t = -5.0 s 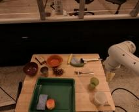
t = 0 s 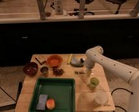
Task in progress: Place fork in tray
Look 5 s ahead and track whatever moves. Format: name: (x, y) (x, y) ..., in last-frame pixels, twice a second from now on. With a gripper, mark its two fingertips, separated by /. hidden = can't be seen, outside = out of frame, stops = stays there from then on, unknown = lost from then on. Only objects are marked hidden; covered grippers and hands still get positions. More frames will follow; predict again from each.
robot's right gripper: (87, 77)/(84, 65) (86, 77)/(83, 65) (86, 77)/(83, 66) (87, 78)/(84, 66) (87, 78)/(84, 67) (87, 79)/(84, 67) (87, 79)/(84, 68) (88, 79)/(84, 68) (88, 80)/(84, 69) (88, 80)/(85, 69) (88, 78)/(86, 71)

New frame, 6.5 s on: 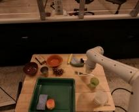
metal fork: (84, 74) (84, 74) (84, 74) (84, 74) (84, 74) (84, 75) (84, 75) (84, 75) (84, 74) (84, 73) (84, 71)
robot's right gripper: (89, 78)/(85, 67) (88, 79)/(84, 67) (86, 80)/(83, 68) (85, 80)/(83, 71) (84, 76)/(84, 74) (84, 76)/(83, 75) (83, 75)/(83, 74) (83, 75)/(83, 74) (83, 74)/(83, 73) (84, 73)/(84, 72) (85, 70)/(85, 70)

